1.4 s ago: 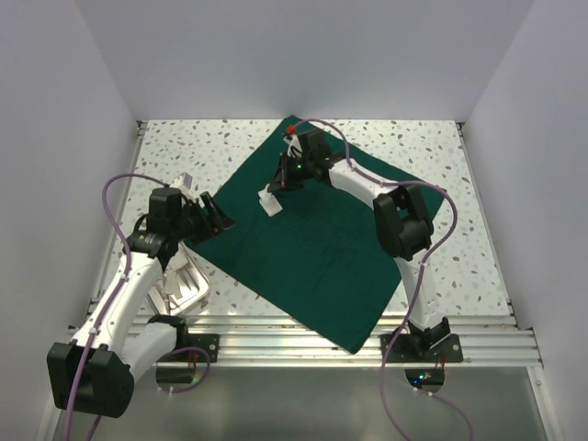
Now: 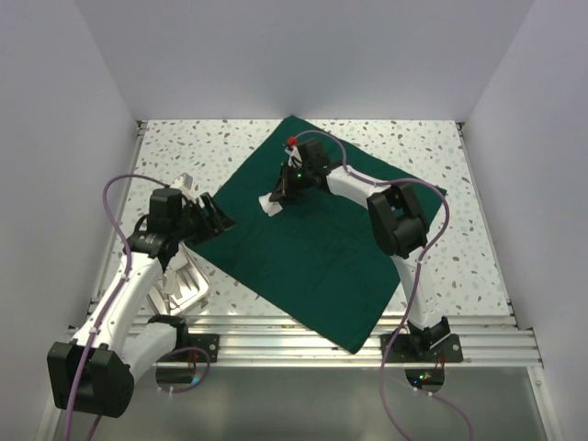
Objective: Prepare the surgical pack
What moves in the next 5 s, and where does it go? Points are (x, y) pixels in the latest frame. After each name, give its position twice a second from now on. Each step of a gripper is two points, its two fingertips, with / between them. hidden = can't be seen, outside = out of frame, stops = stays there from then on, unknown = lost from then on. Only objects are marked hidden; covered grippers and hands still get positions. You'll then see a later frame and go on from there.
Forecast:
white gauze pad: (270, 204) (270, 204) (270, 205) (270, 205) (270, 205) (270, 205) (272, 207) (274, 208) (271, 210) (267, 218) hidden
left gripper: (235, 223)/(221, 232) (236, 224)/(222, 233) (236, 224)/(223, 233) (237, 224)/(223, 233) (237, 224)/(223, 234) (237, 227)/(223, 235) (244, 224)/(231, 233) (256, 222)/(246, 230) (264, 222)/(257, 228) (264, 220)/(258, 225) (233, 240)/(224, 247)
right gripper: (270, 199)/(275, 201) (273, 200)/(279, 202) (275, 201)/(283, 202) (277, 201)/(286, 203) (273, 199)/(282, 202) (269, 203)/(278, 205) (273, 205)/(278, 206) (276, 204)/(280, 206) (275, 206)/(278, 209) (270, 215)/(274, 218) (272, 229)/(283, 230)

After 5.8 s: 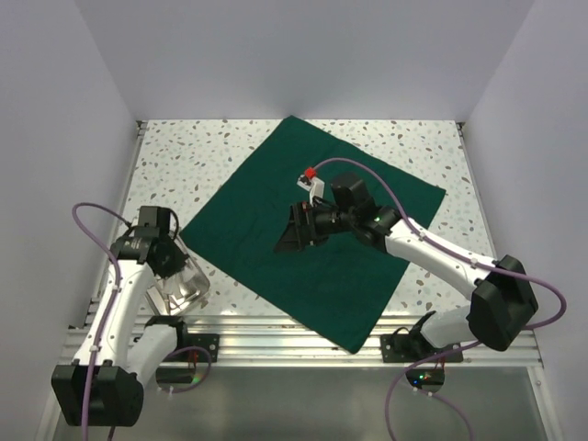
white gauze pad: hidden (175, 284) (182, 286) (182, 286) (183, 285) (185, 282) (194, 280) (204, 270) (240, 249) (290, 232) (315, 234)
steel instrument tray: (168, 275) (168, 275) (168, 275) (168, 275) (169, 274) (173, 273) (174, 273) (179, 263) (216, 237) (270, 216) (297, 217)
left gripper: (185, 270)/(172, 279) (185, 275)/(169, 283) (198, 268)/(167, 285) (178, 248)/(162, 261) (172, 241)/(163, 253) (176, 244)/(168, 255) (178, 244)/(170, 255) (178, 243)/(170, 254) (187, 238)/(178, 251) (206, 235)/(195, 248) (230, 236)/(213, 249)
right gripper: (274, 249)/(296, 249) (270, 258)/(293, 255) (261, 262)/(284, 258) (222, 262)/(238, 259) (200, 267)/(212, 264) (196, 270)/(206, 268) (196, 268)/(204, 267) (203, 259)/(209, 258) (241, 239)/(247, 238) (292, 222)/(298, 221) (320, 223)/(326, 222)

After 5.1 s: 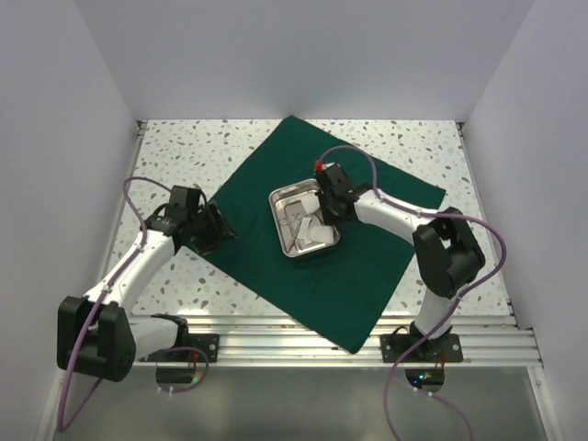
white gauze pad: (321, 234) (323, 242) (320, 244) (307, 244) (290, 246) (287, 236) (286, 231) stops
steel instrument tray: (304, 218) (307, 225) (304, 226) (292, 225) (284, 223) (294, 215) (300, 211) (300, 211) (302, 211) (306, 211) (307, 212)
left gripper: (235, 236)/(218, 250) (234, 242)/(224, 246) (230, 243)/(222, 246) (221, 236)/(213, 238) (219, 231)/(211, 233) (223, 230)/(215, 233) (234, 227)/(226, 230) (247, 220)/(239, 222) (256, 213)/(248, 216) (263, 210)/(255, 213) (264, 220)/(256, 223)
right gripper: (327, 223)/(333, 222) (330, 230)/(335, 229) (318, 229)/(336, 227) (313, 220)/(322, 220) (308, 230)/(315, 231) (310, 230)/(323, 238) (307, 220)/(333, 242) (340, 181)/(361, 192) (347, 191)/(354, 191) (349, 205)/(356, 205) (350, 211)/(357, 210)

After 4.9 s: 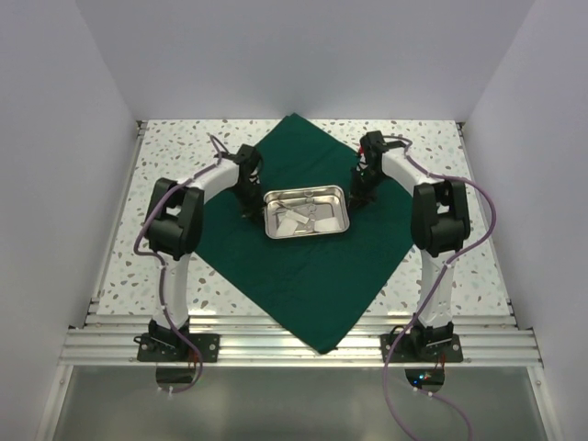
left gripper: (264, 220)/(255, 222) (266, 223)/(258, 226) (268, 229)/(259, 231) (269, 234)/(261, 236) (269, 237)/(261, 238) (270, 237)/(261, 239) (271, 238)/(263, 240) (272, 238)/(264, 240) (271, 240)/(262, 242) (267, 238)/(253, 241) (263, 237)/(245, 241)
right gripper: (350, 209)/(356, 208) (351, 218)/(358, 217) (354, 225)/(360, 224) (354, 225)/(361, 224) (354, 224)/(361, 223) (354, 218)/(360, 217) (355, 217)/(361, 216) (356, 223)/(363, 222) (357, 231)/(364, 230) (357, 241)/(374, 244) (358, 251)/(384, 257)

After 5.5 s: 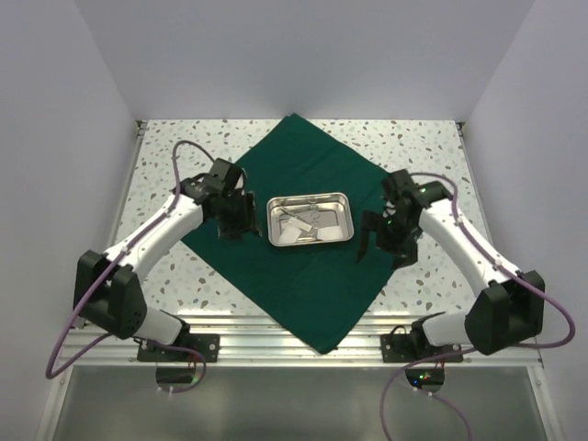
green surgical drape: (305, 228) (305, 228) (305, 228) (304, 226) (299, 207) (298, 200) stops
left gripper: (260, 235)/(237, 241) (253, 229)/(231, 236) (251, 230)/(230, 236) (250, 229)/(228, 234) (252, 220)/(231, 225) (256, 213)/(234, 219) (255, 208)/(233, 215) stops
right gripper: (358, 261)/(393, 269) (337, 311)/(363, 322) (332, 331)/(349, 340) (329, 323)/(336, 327) (314, 239)/(319, 242) (314, 192)/(319, 194) (312, 186)/(318, 188) (311, 181)/(322, 188) (312, 180)/(328, 189) (310, 183)/(322, 188) (304, 187)/(311, 187)

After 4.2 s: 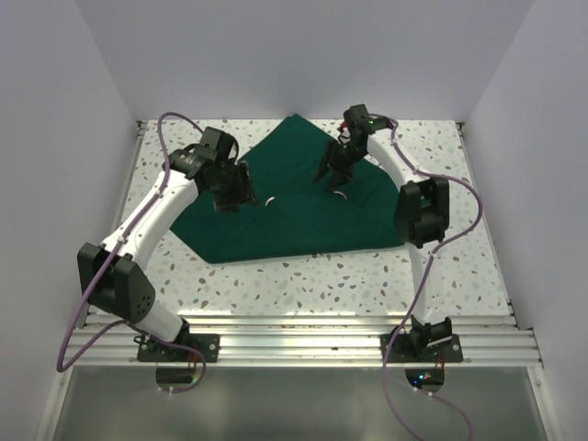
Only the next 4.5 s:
left gripper: (257, 205)/(235, 211) (258, 207)/(236, 213) (258, 210)/(236, 216) (258, 214)/(236, 220) (258, 215)/(237, 220) (259, 216)/(238, 222) (259, 217)/(238, 222) (257, 216)/(236, 221) (255, 214)/(234, 219) (252, 212)/(231, 217)
right gripper: (313, 181)/(329, 189) (308, 184)/(318, 188) (303, 188)/(311, 188) (301, 182)/(314, 184) (300, 171)/(322, 176) (307, 182)/(324, 184) (309, 189)/(325, 190) (310, 187)/(323, 187) (310, 181)/(320, 182) (310, 175)/(318, 177)

